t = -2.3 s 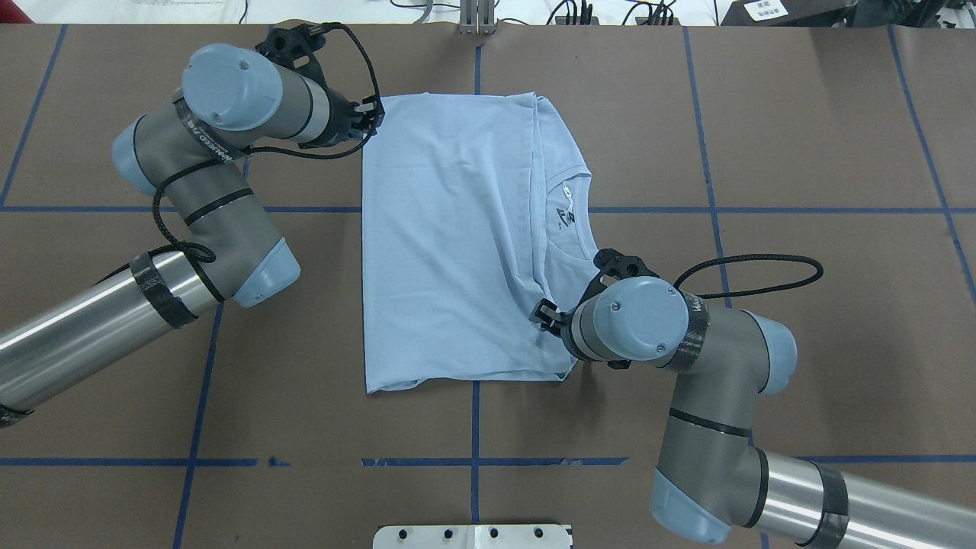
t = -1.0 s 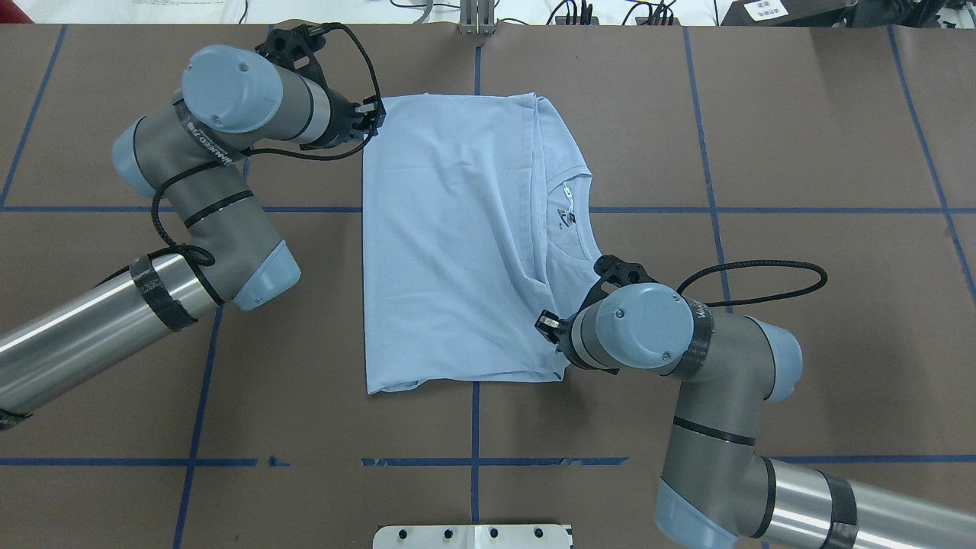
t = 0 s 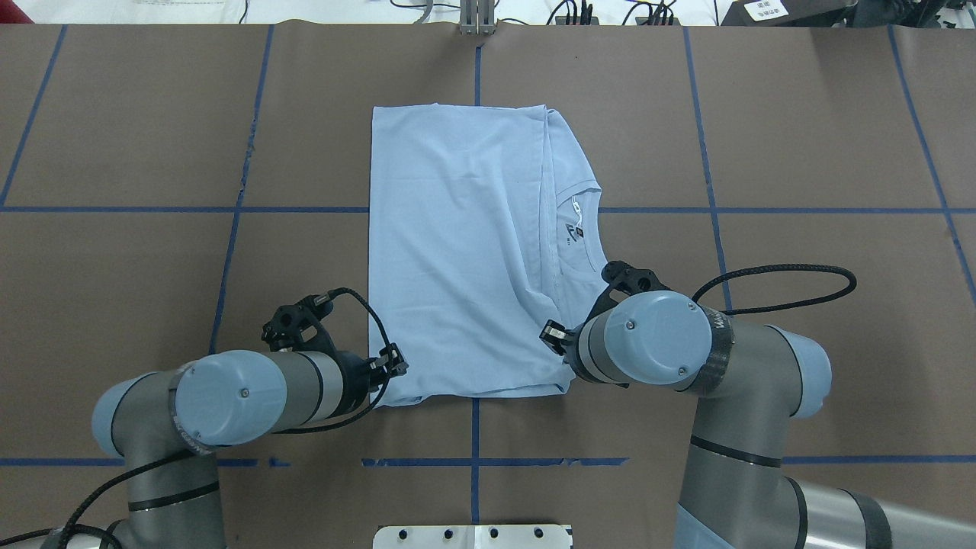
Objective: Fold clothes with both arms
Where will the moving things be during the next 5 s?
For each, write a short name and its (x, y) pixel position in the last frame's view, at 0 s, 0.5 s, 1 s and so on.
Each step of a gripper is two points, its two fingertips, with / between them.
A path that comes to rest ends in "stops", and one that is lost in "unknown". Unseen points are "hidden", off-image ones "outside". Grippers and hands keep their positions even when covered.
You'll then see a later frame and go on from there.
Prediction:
light blue T-shirt: (480, 253) (480, 253) (480, 253) (480, 253) (480, 253) (488, 269) (497, 291) (507, 300) (510, 271) (507, 260) (508, 251)
robot's left gripper: (379, 377)/(403, 363) (372, 401)/(400, 385) (369, 405)/(397, 389) (371, 408)/(393, 395) (388, 404)/(389, 403) (393, 403)/(394, 403) (395, 436)/(395, 436) (403, 343)/(403, 342) (391, 224)/(392, 223) (390, 160)/(394, 158) (352, 116)/(382, 106)
robot's right gripper: (569, 357)/(572, 358) (569, 358)/(572, 360) (570, 358)/(573, 360) (571, 359)/(574, 360) (571, 358)/(574, 360) (580, 364)/(583, 365) (607, 410)/(610, 412) (602, 309)/(604, 312) (595, 231)/(598, 233) (577, 175)/(579, 177) (597, 90)/(630, 109)

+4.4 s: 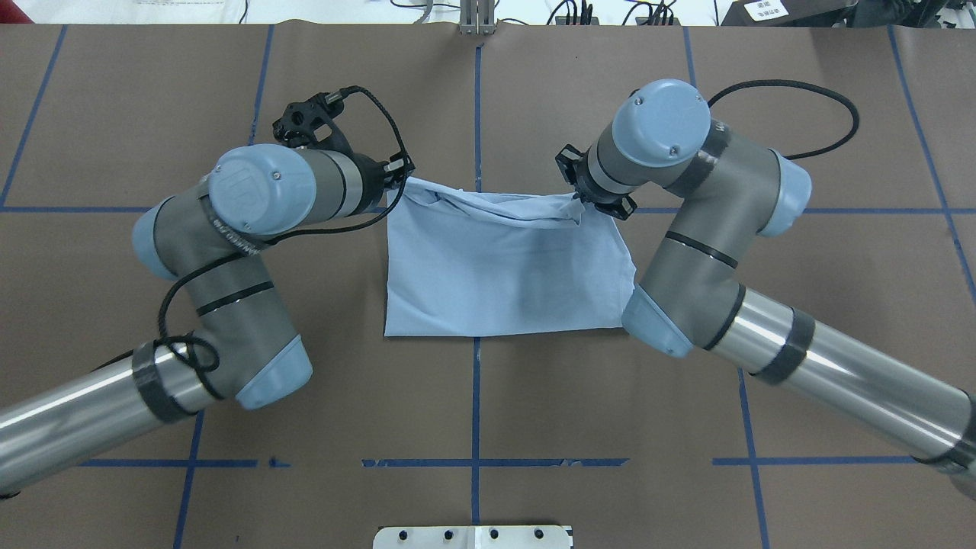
light blue T-shirt: (506, 262) (507, 253) (508, 244) stops
robot's left gripper: (395, 180)/(396, 179) (356, 119)/(384, 110) (313, 117)/(343, 107) (124, 73)/(172, 75) outside outside outside outside outside outside outside
robot's right gripper: (580, 193)/(582, 195) (594, 103)/(617, 116) (661, 74)/(710, 101) (818, 82)/(880, 94) outside outside outside outside outside stops

